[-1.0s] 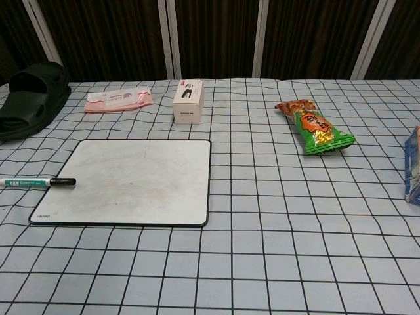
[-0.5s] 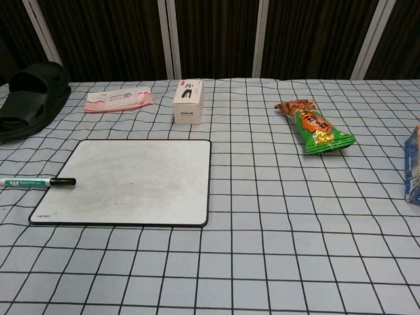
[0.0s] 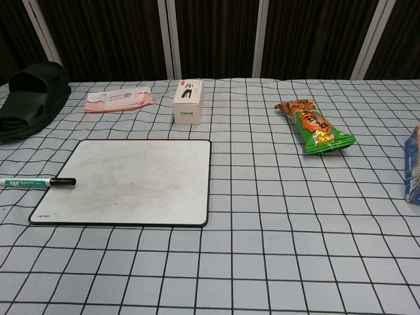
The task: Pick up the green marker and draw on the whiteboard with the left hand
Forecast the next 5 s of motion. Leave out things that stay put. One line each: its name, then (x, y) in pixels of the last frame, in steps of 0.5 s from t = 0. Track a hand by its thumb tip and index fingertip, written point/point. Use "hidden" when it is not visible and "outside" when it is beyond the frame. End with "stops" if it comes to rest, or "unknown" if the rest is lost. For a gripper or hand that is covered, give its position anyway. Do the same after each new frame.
green marker with black cap: (35, 182) (35, 182) (35, 182) (36, 182) (36, 182) (48, 162) (81, 117) (121, 102) (154, 116) (167, 128) (166, 134)
left robot hand: outside (13, 192)/(24, 173) (23, 188)/(34, 170) (32, 186)/(43, 172) (35, 186)/(41, 177) (47, 166)/(51, 157) (80, 122)/(82, 112) (121, 108)/(121, 97) (154, 123)/(153, 111) (167, 134)/(166, 123) (165, 140)/(165, 130)

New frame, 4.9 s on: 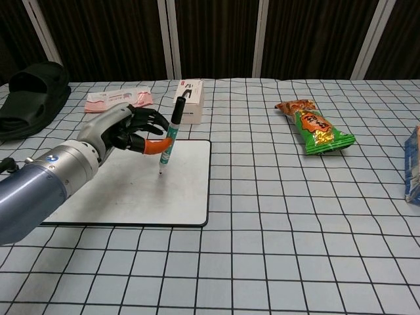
green marker with black cap: (171, 135) (144, 134) (133, 114) (146, 128) (152, 132) (152, 135) (141, 144) (125, 119) (103, 125) (60, 151) (50, 173)
left robot hand: (171, 140)/(170, 130) (144, 139)/(144, 129) (133, 121)/(132, 109) (145, 134)/(145, 123) (153, 137)/(151, 127) (152, 140)/(151, 130) (141, 150)/(142, 139) (125, 126)/(123, 113) (102, 131)/(104, 119) (59, 155)/(63, 144) (52, 178)/(53, 166)

